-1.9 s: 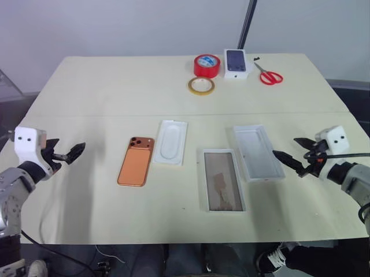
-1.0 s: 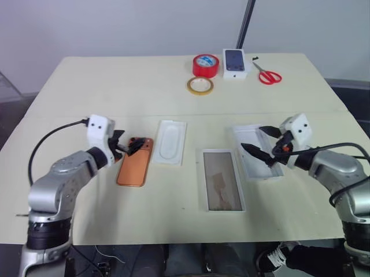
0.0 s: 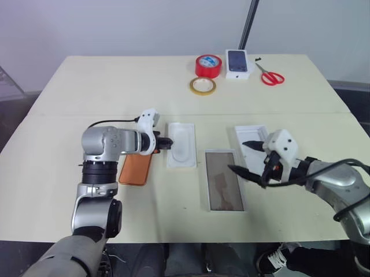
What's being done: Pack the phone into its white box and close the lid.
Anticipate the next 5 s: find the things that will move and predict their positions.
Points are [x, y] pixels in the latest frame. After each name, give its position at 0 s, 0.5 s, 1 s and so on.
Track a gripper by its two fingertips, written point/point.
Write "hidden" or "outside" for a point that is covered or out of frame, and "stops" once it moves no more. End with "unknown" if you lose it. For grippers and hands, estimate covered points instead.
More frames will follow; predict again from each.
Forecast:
white insert tray: [182, 145] [180, 140] [172, 136] [167, 126] [191, 135] [199, 150] [198, 154] [199, 154] [201, 153] [201, 155] [202, 158]
white box base with brown interior: [223, 181] [223, 181] [222, 173] [203, 157] [199, 154] [199, 154] [199, 154] [199, 154] [201, 154] [201, 155] [202, 159]
left gripper: [173, 142]/[171, 147] [171, 136]/[170, 140] [164, 131]/[161, 134] [158, 122]/[156, 125] [181, 130]/[179, 134] [197, 140]/[194, 144] [168, 133]/[164, 137] [159, 160]/[145, 143] [158, 167]/[146, 151] stops
right gripper: [227, 166]/[242, 143] [226, 216]/[229, 190] [221, 204]/[224, 199] [201, 191]/[201, 169] [216, 172]/[221, 146] [221, 161]/[229, 136] [213, 140]/[216, 138] [190, 145]/[193, 142] [195, 144]/[198, 141] [194, 161]/[195, 158] [203, 174]/[205, 171]

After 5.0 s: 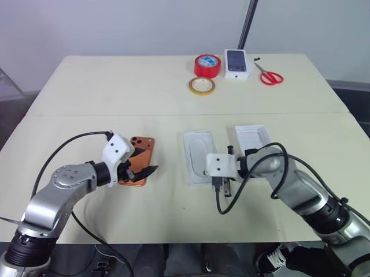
orange phone: [136, 161] [136, 161] [134, 162] [136, 162] [148, 162] [150, 161] [148, 162] [149, 159] [171, 143] [187, 147] [200, 156]
left gripper: [158, 166]/[146, 150] [154, 160]/[140, 145] [138, 160]/[130, 157] [137, 162]/[132, 166] [152, 166]/[145, 170] [162, 164]/[153, 168] [161, 156]/[151, 162] [150, 154]/[145, 159] [168, 139]/[163, 144] [177, 141]/[173, 146] [183, 148]/[179, 153]
right gripper: [203, 174]/[205, 171] [188, 144]/[190, 142] [170, 156]/[171, 153] [158, 168]/[159, 164] [161, 166]/[162, 163] [160, 168]/[162, 164] [160, 169]/[161, 166] [160, 170]/[162, 166] [191, 148]/[193, 146] [209, 143]/[211, 141] [222, 144]/[224, 141]

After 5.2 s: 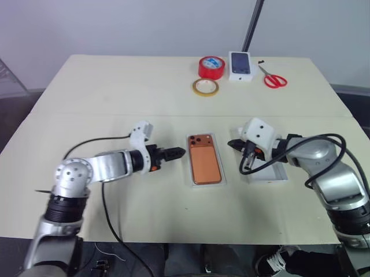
orange phone: [205, 159] [205, 159] [220, 165] [239, 173] stops
white insert tray: [206, 160] [206, 160] [220, 166] [239, 174] stops
white box base with brown interior: [206, 160] [206, 160] [220, 166] [239, 174] stops
white box lid with orange phone picture: [262, 155] [262, 155] [268, 155] [273, 155] [273, 155] [270, 155] [272, 153] [246, 157] [202, 164] [212, 169] [224, 172]
left gripper: [186, 151]/[182, 155] [172, 160]/[166, 156] [198, 163]/[193, 157] [221, 169]/[216, 163] [219, 172]/[214, 165] [198, 162]/[194, 154] [195, 177]/[193, 168] [192, 168]/[189, 159] [185, 151]/[182, 142] [207, 163]/[204, 155] [204, 163]/[200, 155]
right gripper: [227, 144]/[230, 141] [224, 156]/[227, 154] [236, 167]/[238, 164] [255, 177]/[256, 174] [259, 175]/[261, 170] [262, 167]/[273, 154] [259, 162]/[266, 161] [235, 161]/[239, 166] [193, 162]/[197, 169] [220, 152]/[223, 156] [246, 151]/[249, 151]

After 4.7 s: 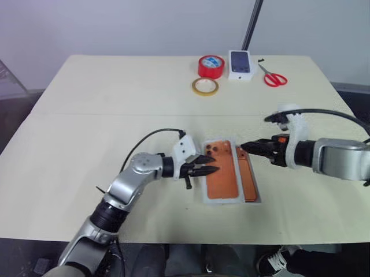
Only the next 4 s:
white box lid with orange phone picture: [223, 171] [225, 172] [230, 171] [236, 171] [240, 170] [241, 170] [242, 172] stops
left gripper: [220, 168]/[216, 160] [194, 160]/[190, 152] [209, 176]/[206, 168] [216, 177]/[213, 169] [220, 175]/[217, 168] [221, 174]/[218, 167] [223, 170]/[219, 162] [229, 147]/[224, 140] [223, 154]/[219, 147]
right gripper: [240, 145]/[243, 149] [250, 155]/[253, 153] [245, 167]/[248, 160] [247, 172]/[250, 165] [249, 175]/[253, 169] [250, 178]/[253, 172] [258, 177]/[261, 169] [259, 182]/[261, 178] [252, 186]/[254, 183]

